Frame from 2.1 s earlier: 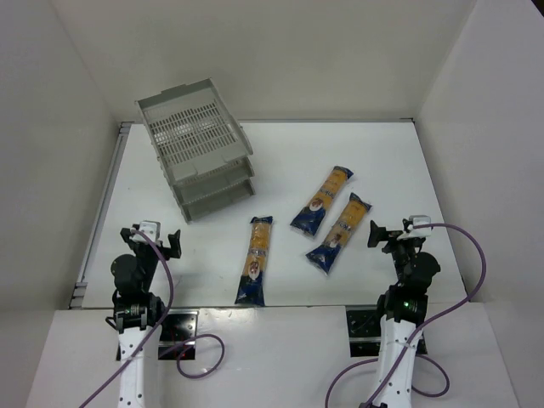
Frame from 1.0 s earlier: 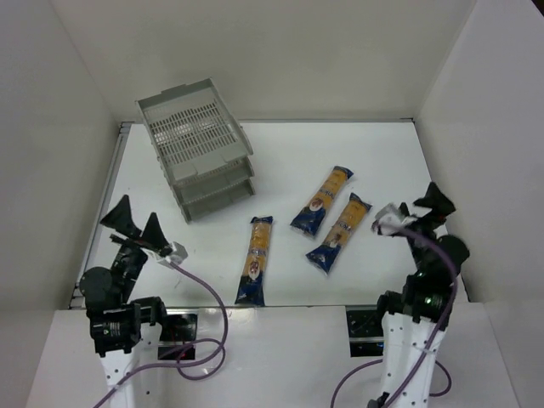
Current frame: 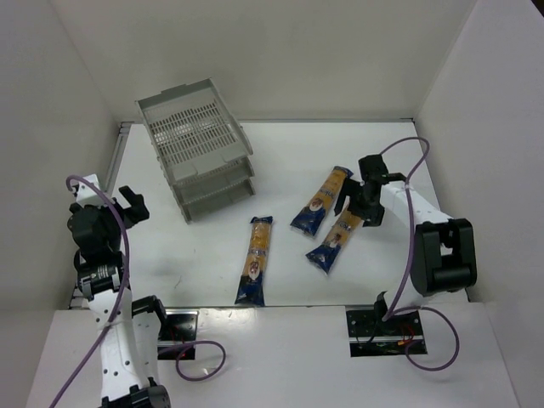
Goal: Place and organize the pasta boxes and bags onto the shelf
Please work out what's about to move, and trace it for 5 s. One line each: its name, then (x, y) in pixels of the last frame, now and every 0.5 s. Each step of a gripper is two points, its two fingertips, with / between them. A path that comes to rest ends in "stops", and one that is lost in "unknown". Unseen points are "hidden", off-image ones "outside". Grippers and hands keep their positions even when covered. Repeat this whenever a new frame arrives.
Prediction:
blue and yellow spaghetti bag: (340, 234) (340, 234) (340, 231) (344, 188) (318, 133) (234, 73) (208, 100) (196, 105) (196, 105) (188, 118) (190, 123)
robot's right gripper: (337, 215)/(363, 225) (331, 227)/(356, 238) (336, 230)/(345, 234) (341, 186)/(352, 187) (320, 121)/(331, 121) (218, 77)/(226, 71) (201, 102)/(208, 98) (188, 110)/(196, 106) (187, 110)/(196, 105) (178, 108)/(201, 95) (198, 89)/(229, 80)

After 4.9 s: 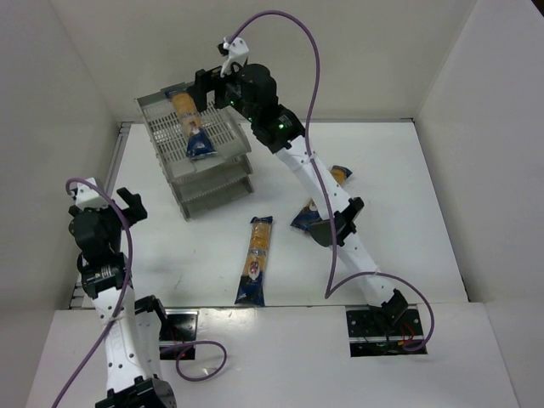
blue and yellow spaghetti bag: (322, 201) (322, 201) (322, 201) (322, 201) (321, 201) (312, 195) (303, 216) (283, 210) (256, 202) (239, 180) (223, 173)
robot's left gripper: (106, 204)/(137, 194) (103, 205)/(134, 194) (107, 206)/(138, 195) (104, 209)/(134, 197) (105, 211)/(134, 199) (104, 211)/(133, 199) (107, 206)/(138, 195) (105, 205)/(136, 194) (102, 206)/(133, 195) (97, 209)/(128, 196) (94, 210)/(125, 197)
robot's right gripper: (186, 89)/(215, 77) (256, 109)/(288, 106) (310, 196)/(338, 193) (307, 199)/(331, 203) (305, 208)/(329, 212) (310, 207)/(319, 206) (308, 223)/(315, 218) (297, 225)/(302, 219) (262, 208)/(267, 203) (244, 187)/(251, 184) (222, 177)/(230, 177)

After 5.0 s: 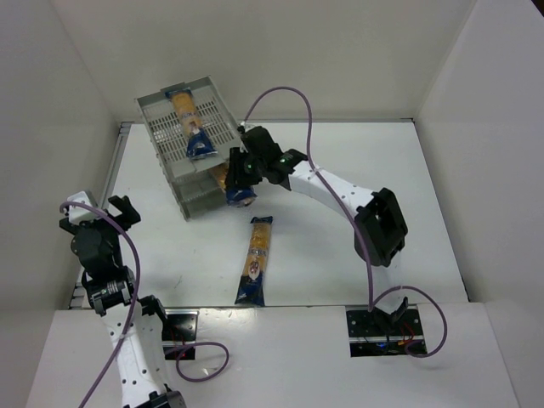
blue and yellow spaghetti bag: (224, 173) (216, 173) (210, 177) (209, 178) (202, 164) (193, 147) (190, 141) stops
blue and yellow spaghetti bag: (256, 261) (256, 261) (256, 261) (256, 261) (256, 261) (256, 261) (256, 261) (256, 260) (253, 248) (256, 246) (245, 239)
robot's left gripper: (94, 209)/(124, 196) (91, 211)/(122, 197) (90, 212)/(121, 197) (90, 211)/(121, 197) (91, 211)/(122, 197) (93, 212)/(123, 198) (96, 210)/(127, 197) (109, 203)/(140, 195) stops
robot's right gripper: (226, 182)/(234, 182) (216, 180)/(224, 180) (206, 179)/(226, 176) (243, 192)/(243, 192) (229, 221)/(229, 221) (209, 184)/(209, 184) (239, 231)/(262, 216) (246, 262)/(270, 255) (245, 247)/(254, 238) (257, 262)/(268, 246) (246, 251)/(253, 243)

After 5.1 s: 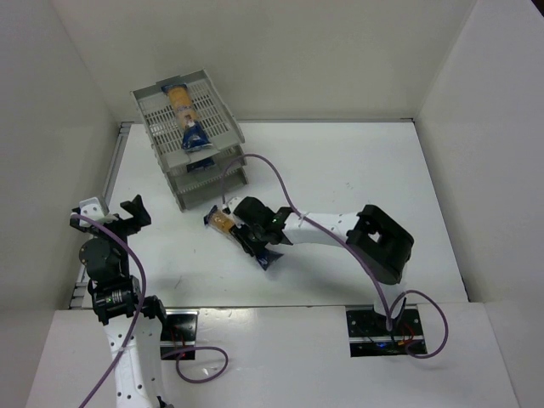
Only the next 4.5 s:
blue and yellow spaghetti bag: (242, 237) (240, 226) (240, 217) (222, 200) (223, 206) (222, 203) (205, 175) (199, 165) stops
robot's right gripper: (246, 249)/(253, 242) (242, 235)/(251, 228) (242, 227)/(250, 220) (226, 211)/(235, 205) (216, 213)/(235, 199) (252, 246)/(252, 246) (225, 205)/(225, 205) (231, 227)/(231, 227) (337, 228)/(345, 200) (390, 210)/(420, 191)

